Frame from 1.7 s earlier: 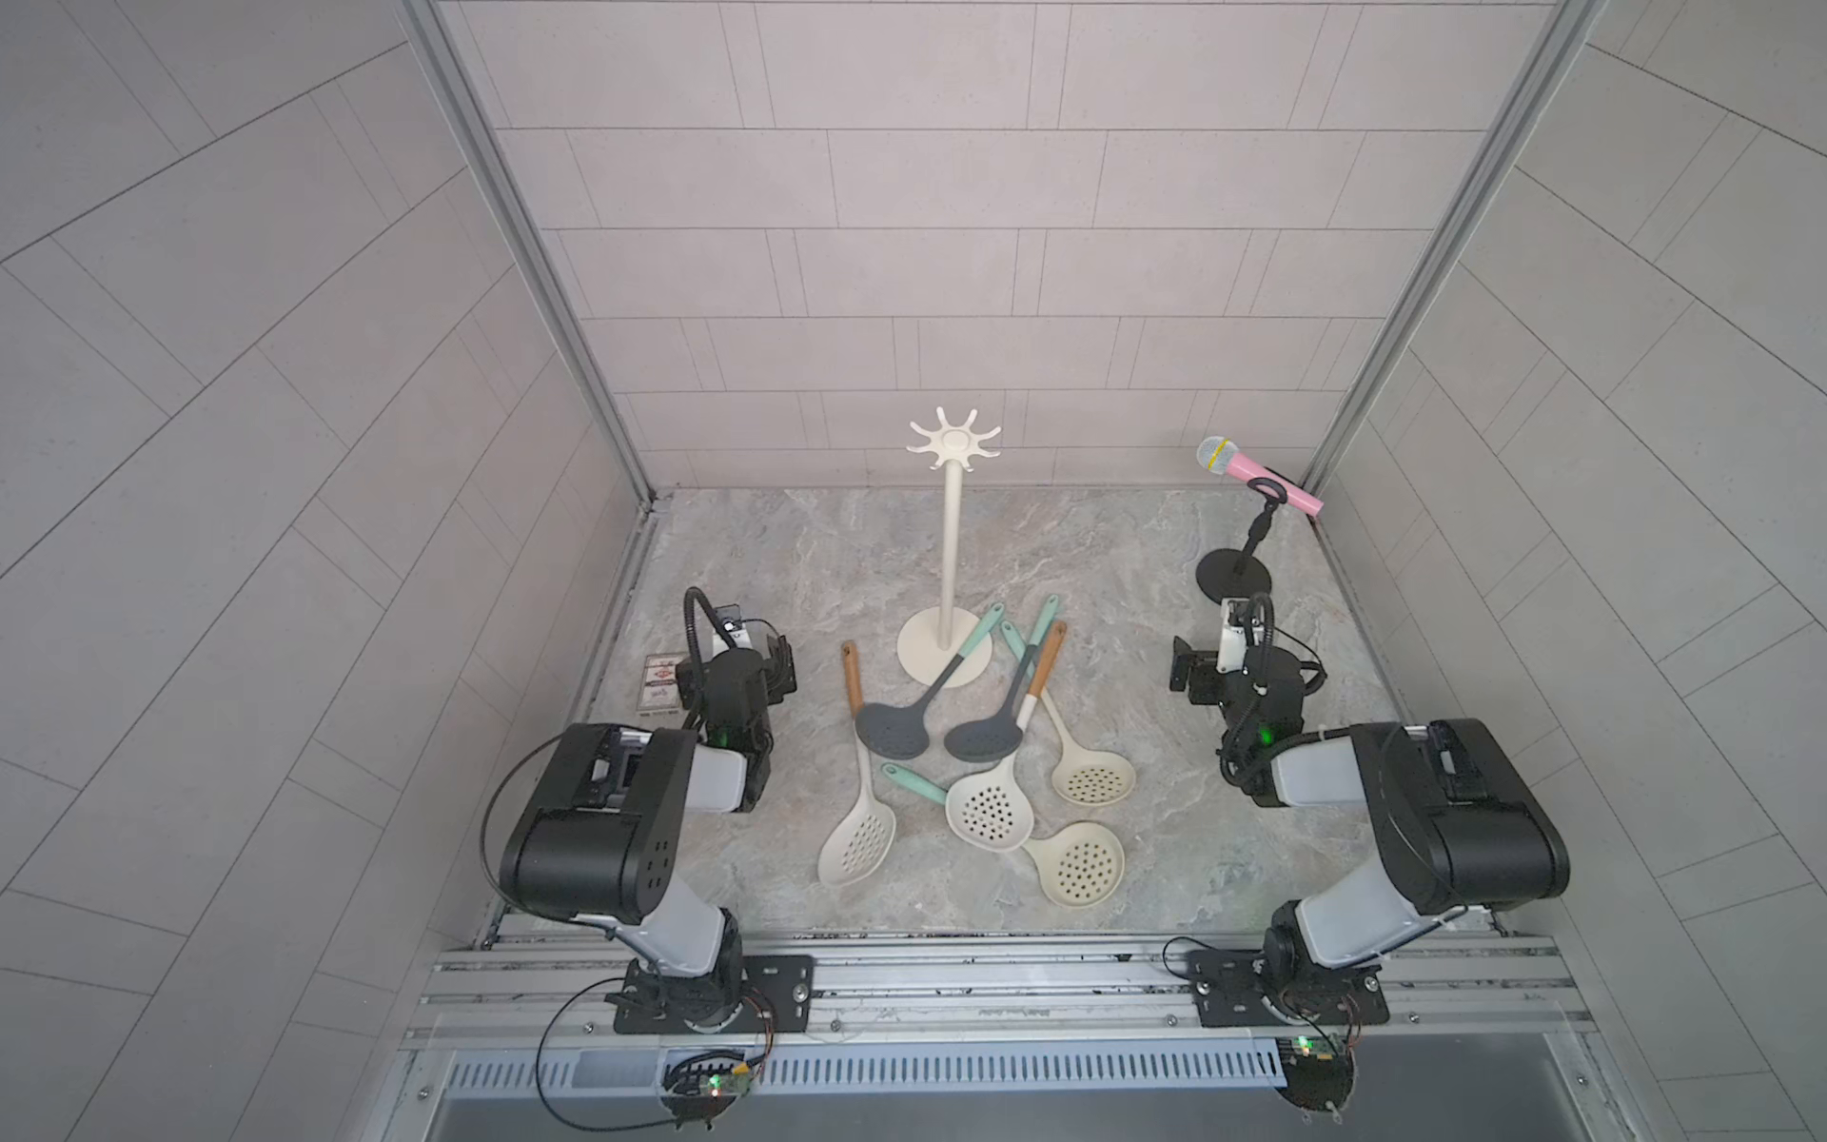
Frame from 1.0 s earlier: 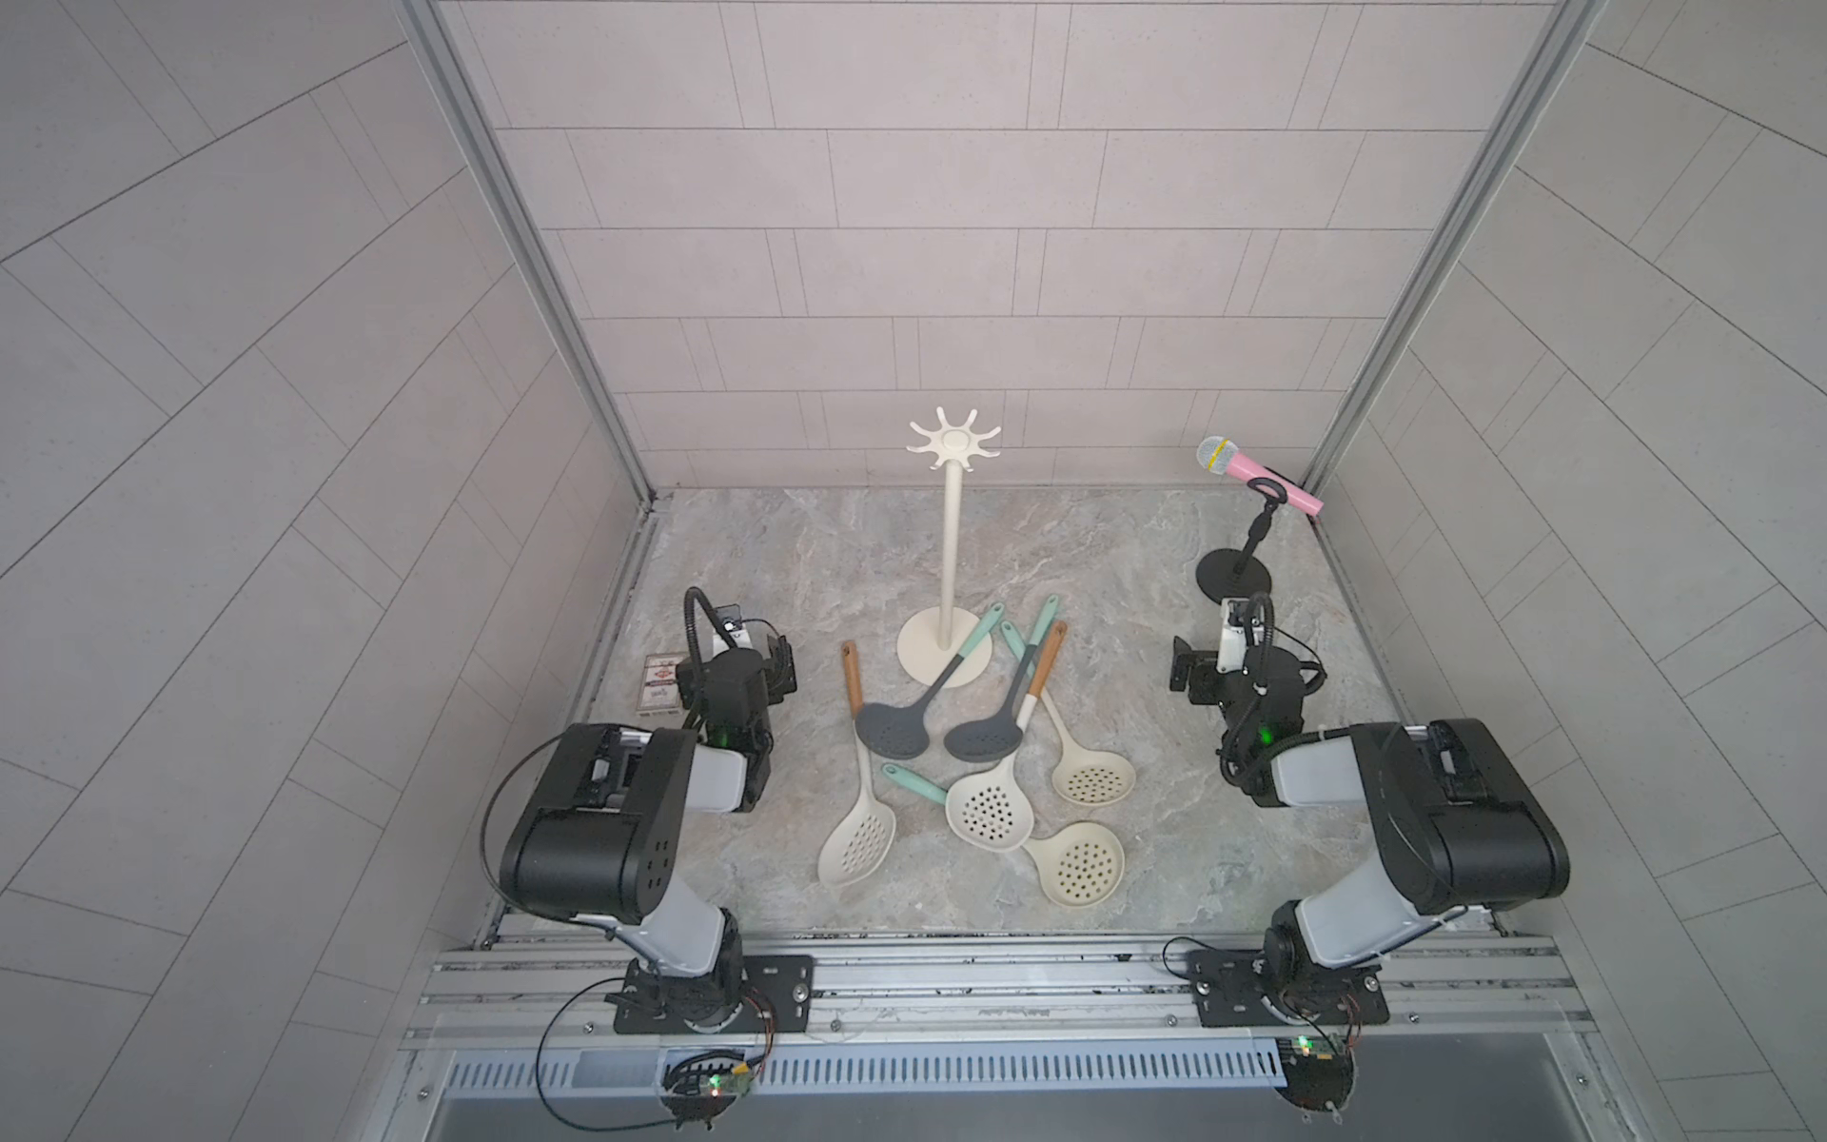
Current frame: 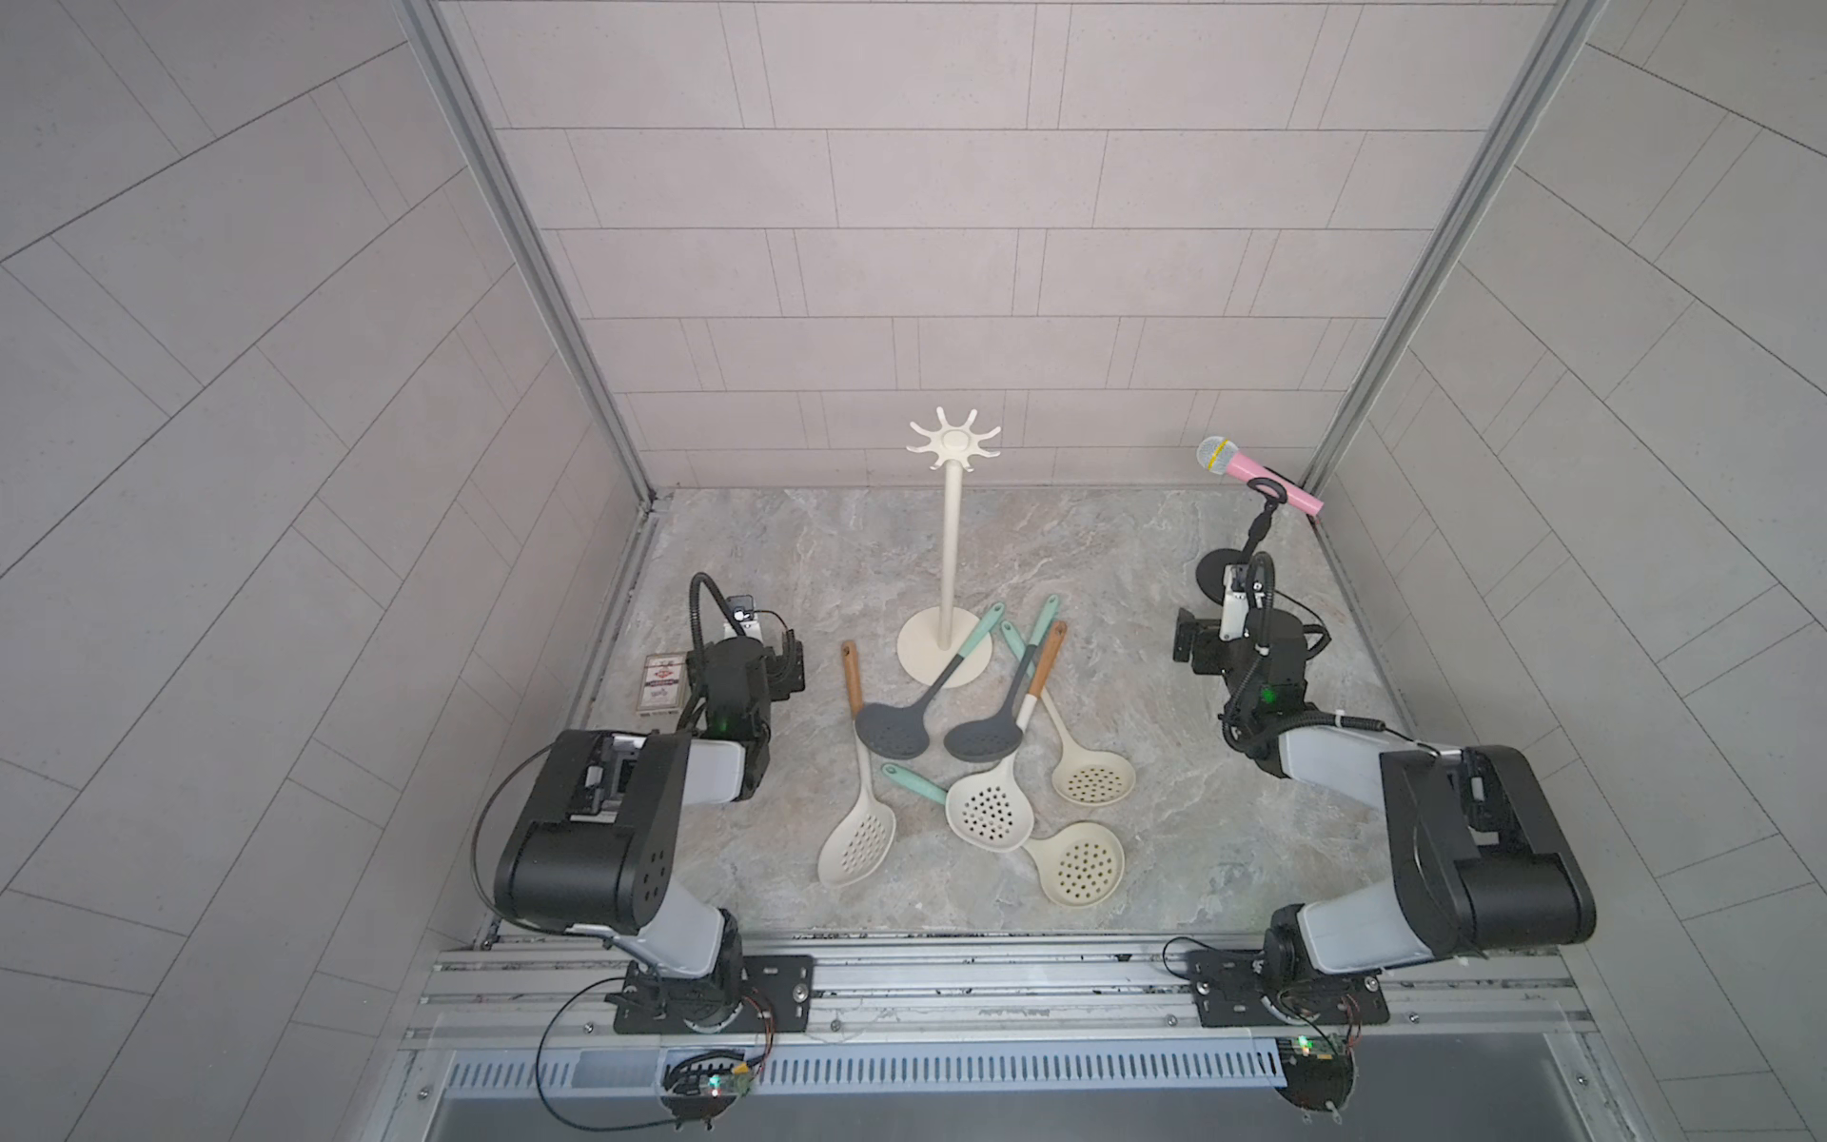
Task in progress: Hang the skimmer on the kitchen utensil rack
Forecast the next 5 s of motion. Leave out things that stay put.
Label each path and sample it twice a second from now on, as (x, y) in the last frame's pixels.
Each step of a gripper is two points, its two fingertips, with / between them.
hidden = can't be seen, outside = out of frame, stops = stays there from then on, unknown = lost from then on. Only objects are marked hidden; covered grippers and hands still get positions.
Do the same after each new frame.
grey skimmer with mint handle: (925, 694) (925, 694) (925, 694) (925, 694) (925, 694) (926, 696) (932, 703) (937, 709) (939, 699) (941, 658) (944, 640)
left gripper: (765, 631)/(794, 631) (800, 617)/(805, 644) (831, 618)/(818, 665) (849, 670)/(839, 713) (867, 679)/(861, 718) (873, 684)/(867, 713) (870, 700)/(864, 721) (868, 715)/(863, 730) (868, 713)/(863, 727) (864, 681)/(859, 695) (867, 668)/(862, 682)
right gripper: (1176, 654)/(1182, 611) (1122, 666)/(1122, 622) (1080, 681)/(1074, 635) (1085, 701)/(1080, 653) (1087, 707)/(1082, 659) (1084, 706)/(1081, 657) (1083, 709)/(1078, 660) (1082, 710)/(1076, 662) (1080, 707)/(1072, 662) (1047, 702)/(1026, 659) (991, 685)/(967, 645)

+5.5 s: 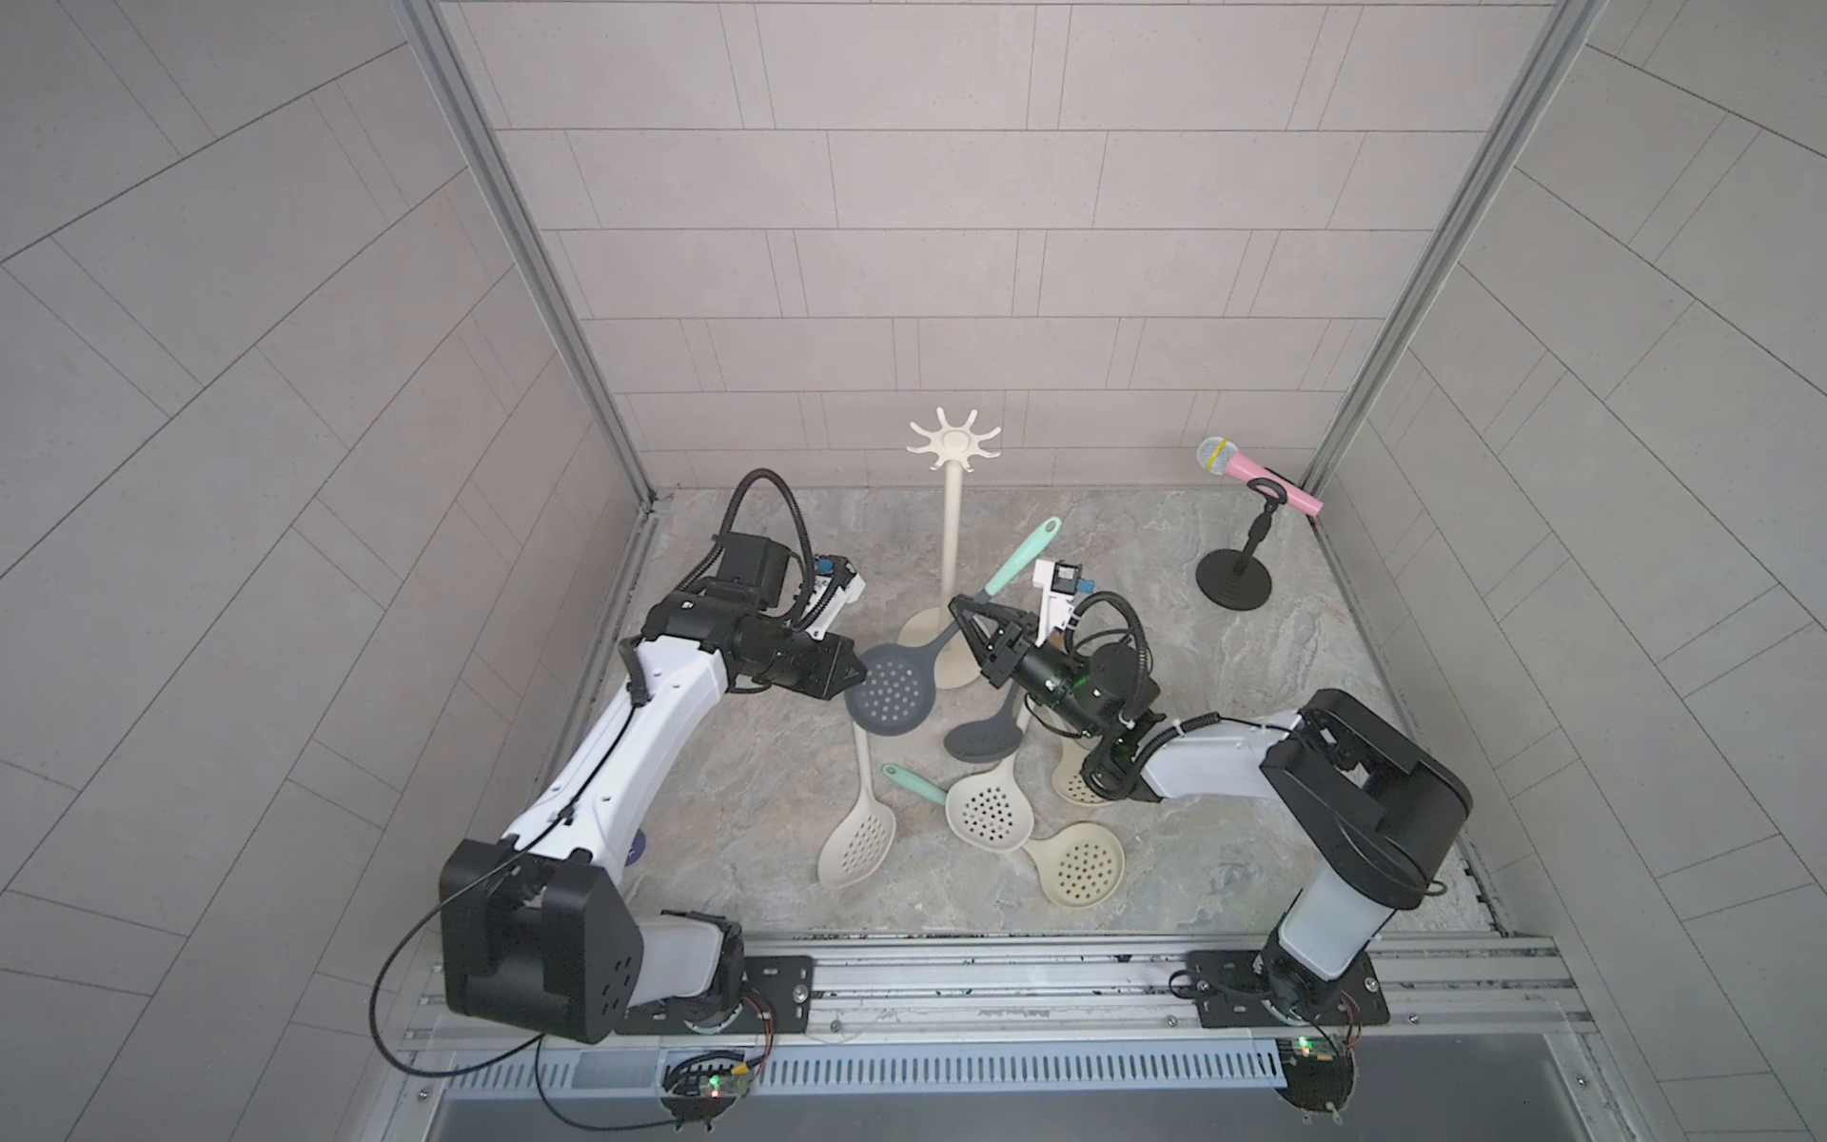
grey skimmer with mint handle: (942, 640) (947, 645) (952, 651) (932, 658) (910, 656) (902, 647) (896, 638) (899, 625) (907, 607) (931, 571) (919, 585)
left gripper: (865, 668)/(859, 682) (833, 649)/(826, 678) (801, 630)/(793, 673) (770, 623)/(763, 671) (764, 630)/(758, 674) (761, 637)/(756, 681) (759, 642)/(754, 686) (762, 644)/(755, 688) (767, 647)/(758, 688) (776, 654)/(765, 688) (791, 574)/(776, 602)
right gripper: (965, 628)/(951, 600) (959, 625)/(951, 602) (953, 621)/(951, 604) (924, 621)/(924, 609) (900, 620)/(900, 609) (892, 613)/(892, 601) (889, 604)/(889, 593) (894, 594)/(894, 582) (910, 591)/(909, 577) (965, 631)/(956, 605) (1053, 682)/(1039, 654)

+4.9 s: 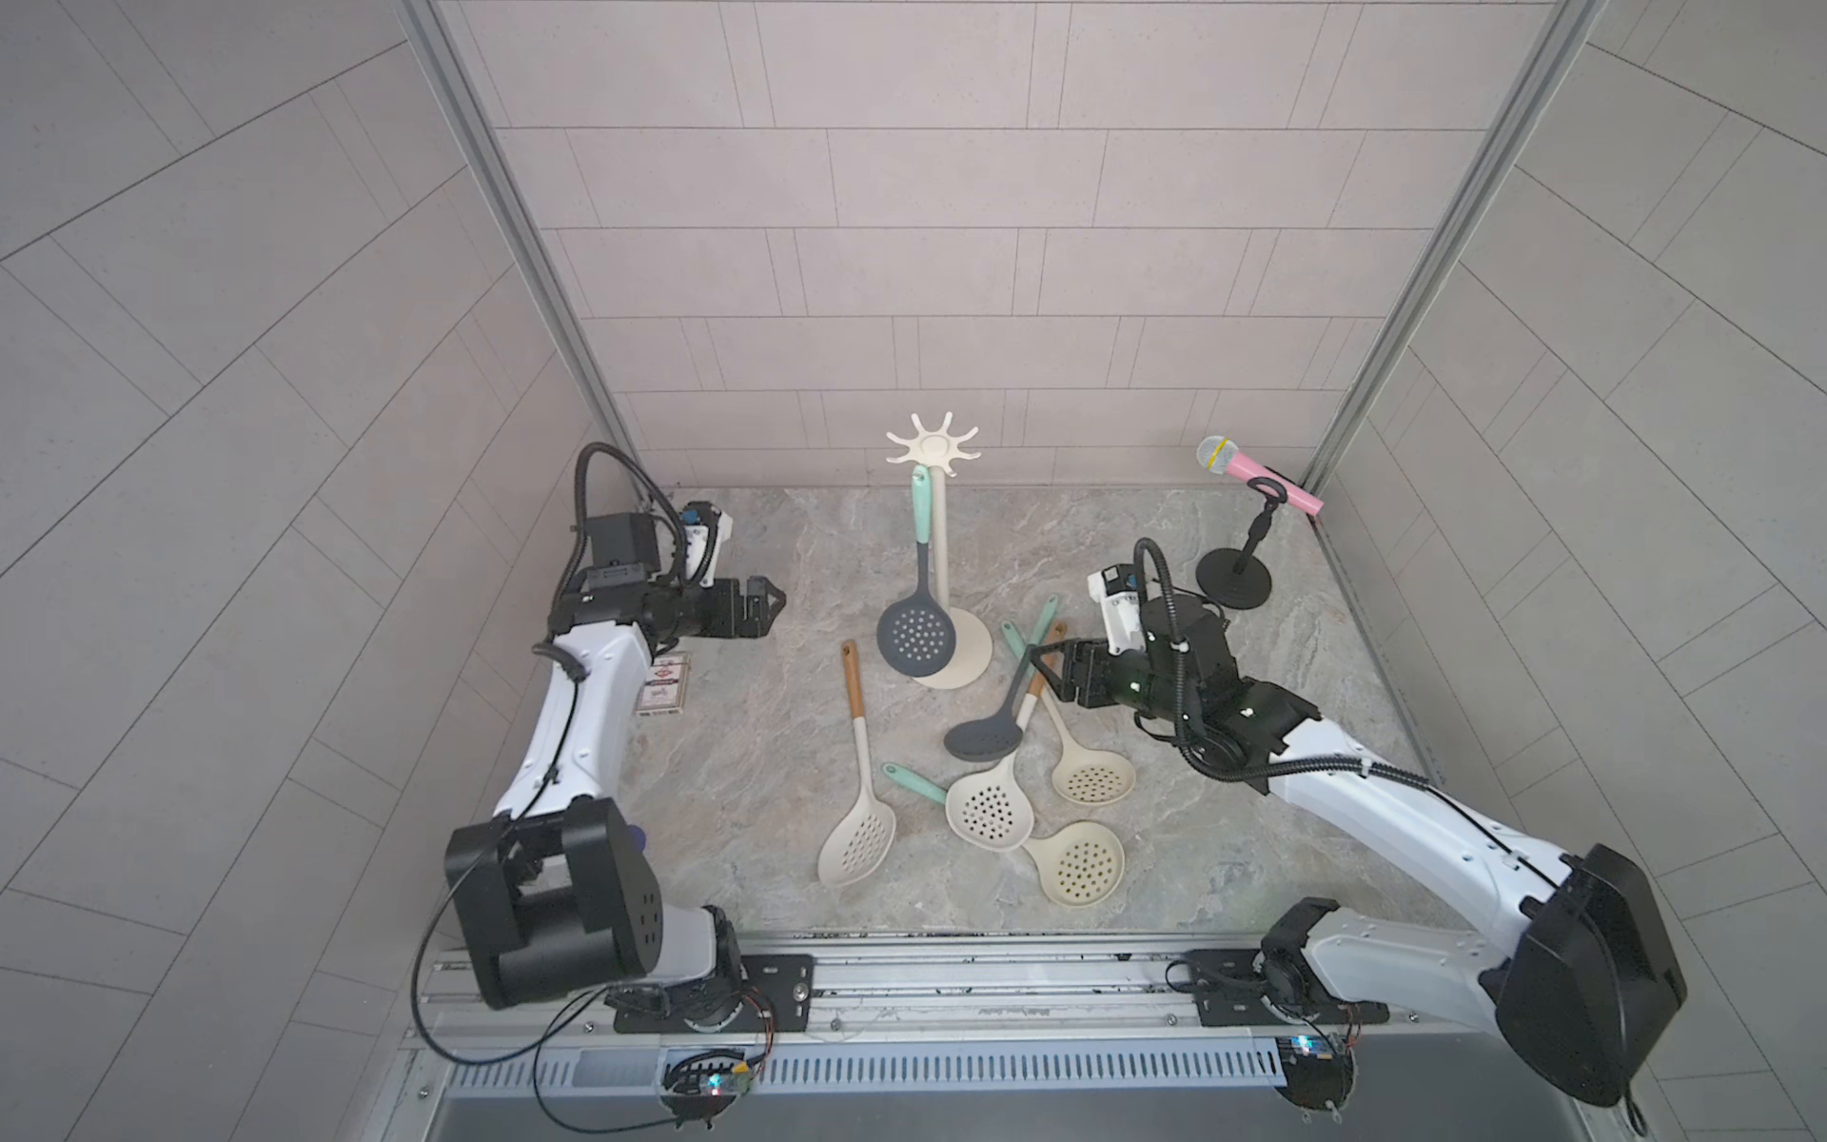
grey skimmer with mint handle: (919, 585) (919, 585) (921, 581) (923, 576) (924, 585) (935, 589) (949, 592) (951, 585) (952, 576) (949, 560) (951, 548)
left gripper: (785, 591)/(774, 620) (856, 549)/(840, 574) (904, 517)/(888, 541) (916, 482)/(904, 508) (921, 478)/(914, 504) (932, 506)/(928, 531) (942, 516)/(939, 543) (951, 513)/(947, 537) (958, 509)/(953, 529) (950, 503)/(949, 520) (935, 497)/(944, 514)

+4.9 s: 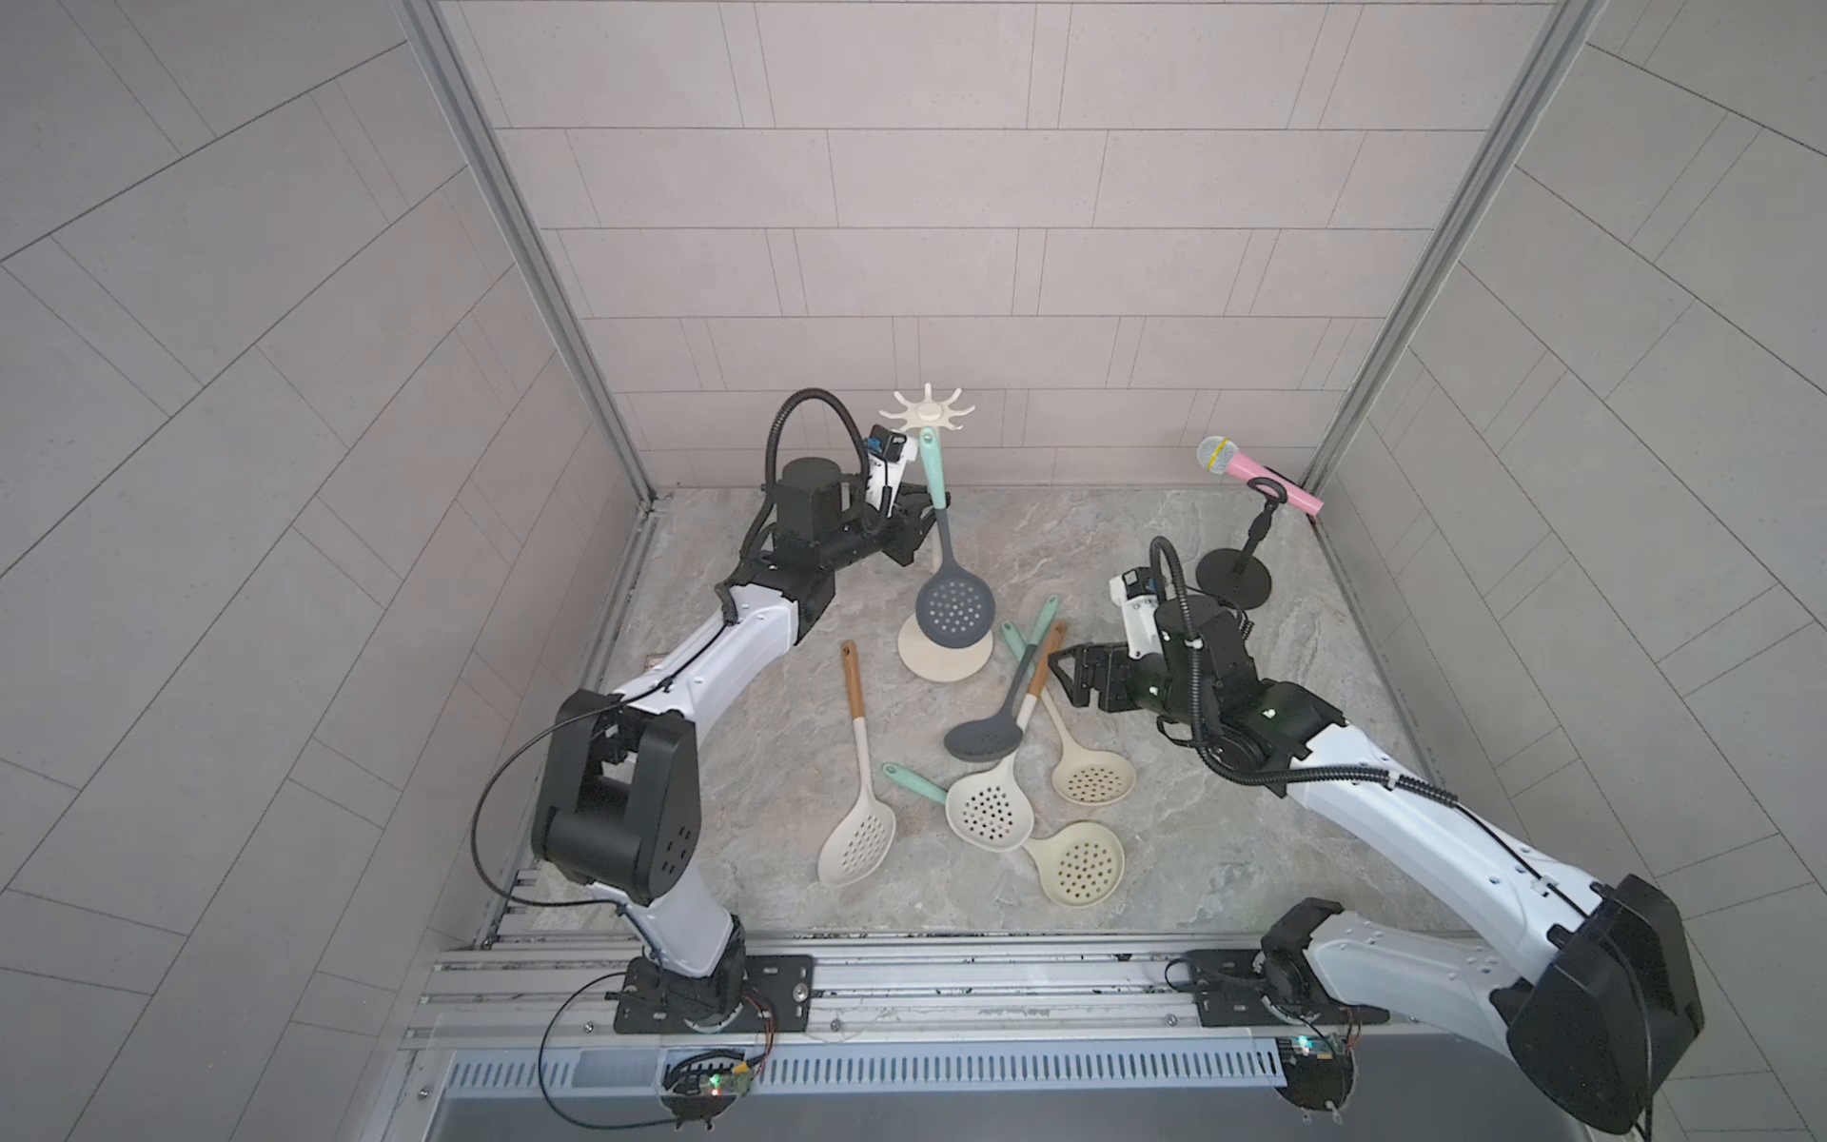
left gripper: (939, 500)/(945, 517) (925, 495)/(943, 508) (920, 497)/(944, 507) (914, 499)/(945, 505) (907, 537)/(937, 547) (890, 584)/(916, 595) (921, 669)/(900, 714) (951, 763)/(917, 797) (957, 767)/(927, 798) (968, 756)/(951, 781) (974, 748)/(963, 768)

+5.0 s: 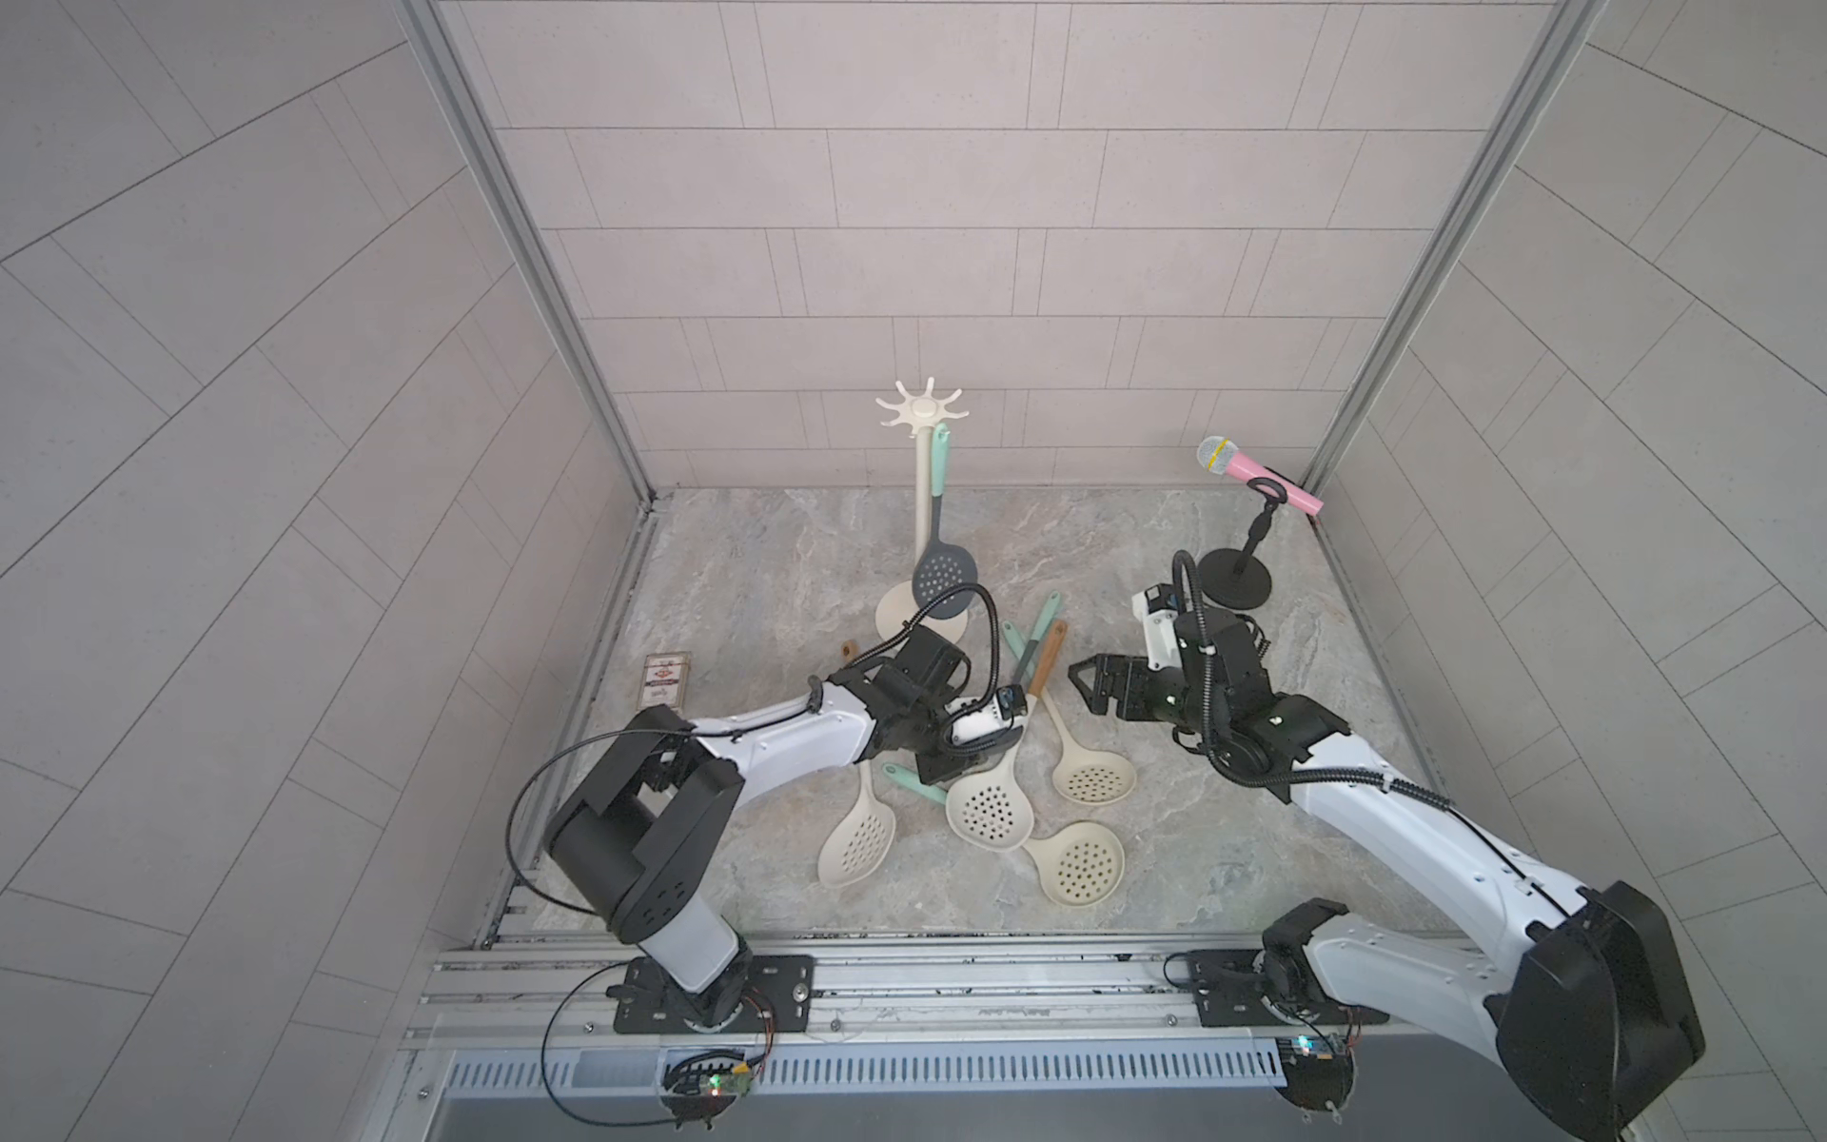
grey skimmer with mint handle: (1005, 691) (993, 685) (1026, 656) (1031, 662) (1038, 662) (1064, 661) (1089, 660) (1109, 665) (1102, 679) (1014, 655) (956, 621)
left gripper: (973, 748)/(962, 768) (982, 745)/(973, 762) (1025, 754)/(1020, 771) (1028, 769)/(1023, 786) (1033, 762)/(1026, 780) (1043, 716)/(1035, 743) (1053, 670)/(1043, 705) (976, 576)/(972, 624) (734, 545)/(734, 605) (750, 586)/(742, 630) (757, 603)/(745, 640)
right gripper: (1082, 699)/(1068, 668) (1079, 699)/(1065, 668) (1085, 687)/(1073, 652) (1081, 664)/(1077, 629) (1060, 635)/(1052, 619) (1081, 629)/(1076, 615) (1101, 623)/(1099, 611) (1112, 624)/(1112, 613) (1093, 634)/(1093, 622) (997, 609)/(997, 598) (933, 582)/(933, 570)

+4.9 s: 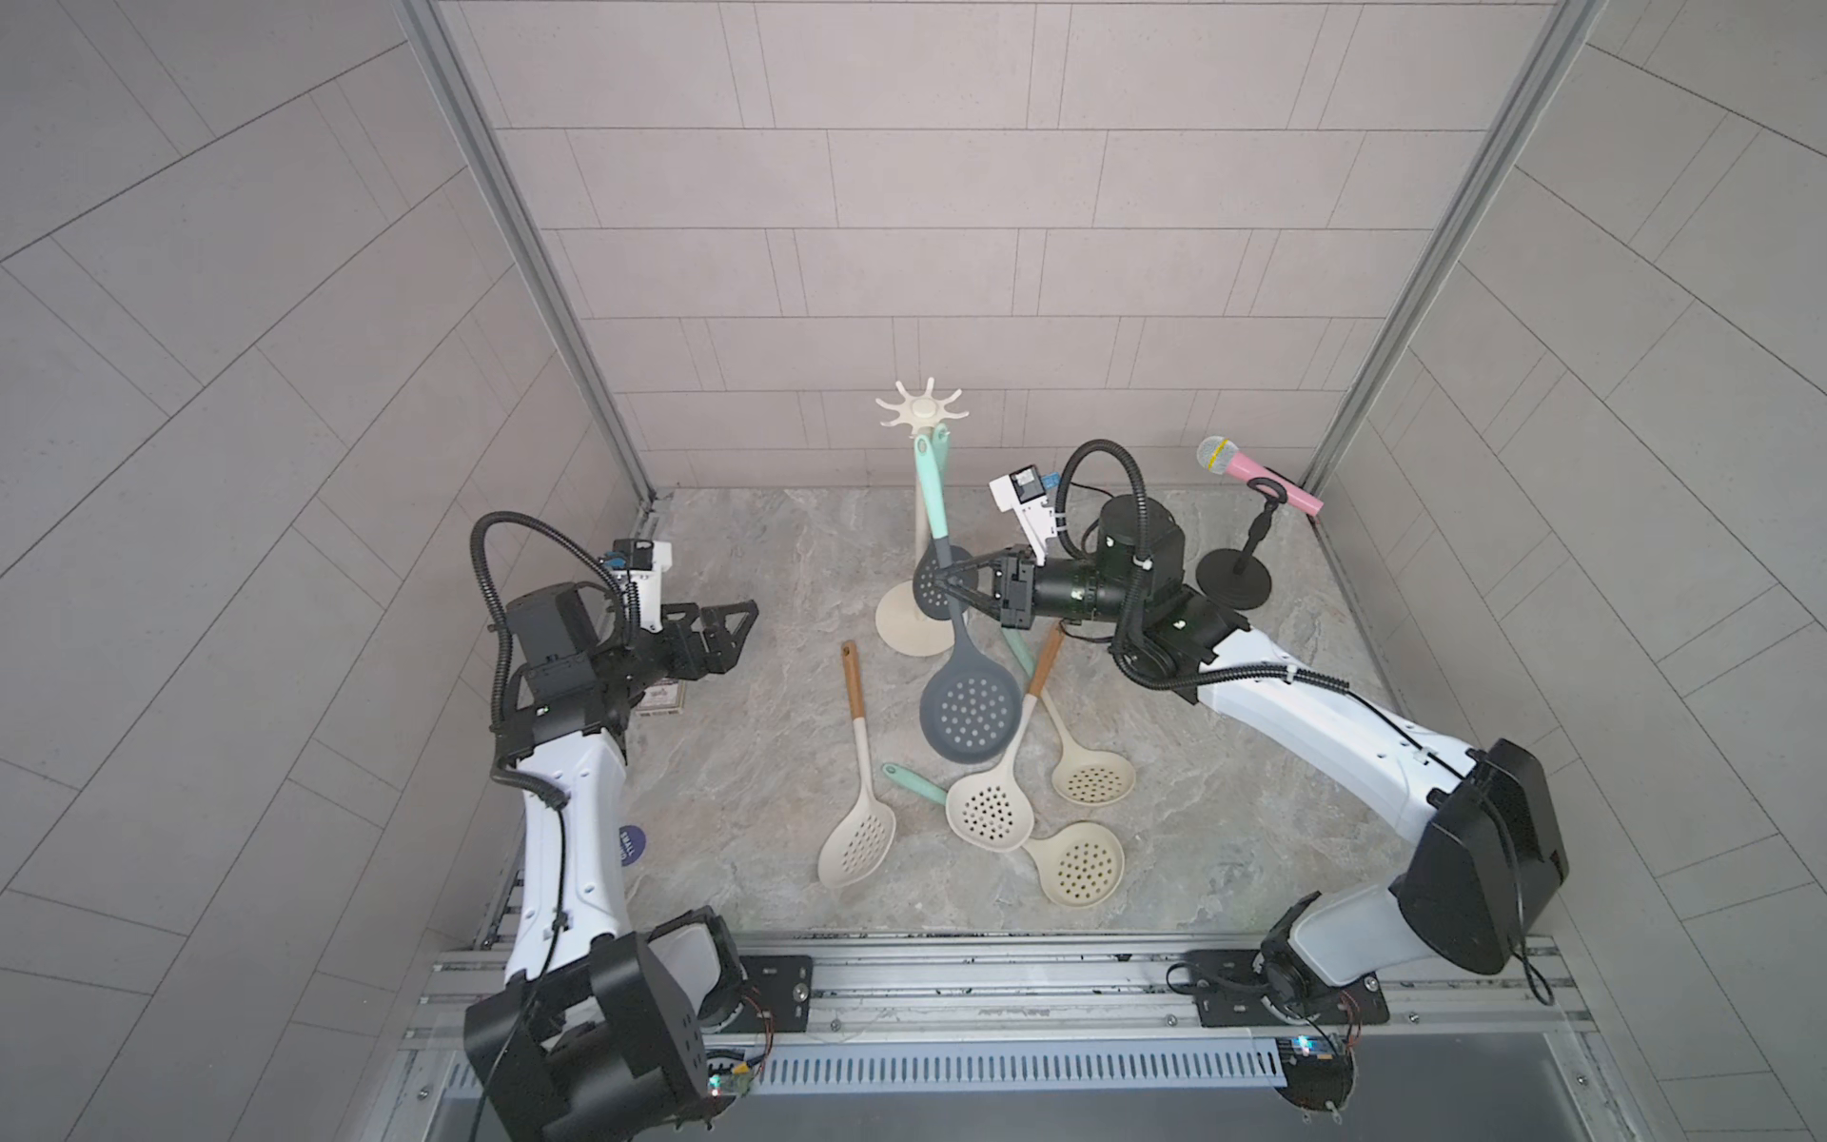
grey skimmer with mint handle: (959, 622) (944, 614) (937, 609) (936, 601) (934, 597) (929, 592) (921, 584) (907, 565) stops
left gripper: (757, 602)/(745, 640) (759, 605)/(747, 640) (759, 605)/(748, 640) (759, 608)/(748, 640) (759, 608)/(748, 642) (759, 608)/(748, 642) (762, 613)/(750, 645) (765, 613)/(751, 648) (759, 608)/(748, 642) (825, 525)/(805, 554) (876, 505)/(859, 531)
right gripper: (936, 582)/(936, 571) (921, 578)/(921, 567) (914, 572)/(914, 561) (916, 564)/(916, 553) (914, 560)/(914, 549) (913, 557)/(913, 546) (909, 550)/(909, 538) (924, 605)/(921, 583) (959, 651)/(948, 631) (1016, 682)/(1002, 660) (1042, 688)/(1028, 662)

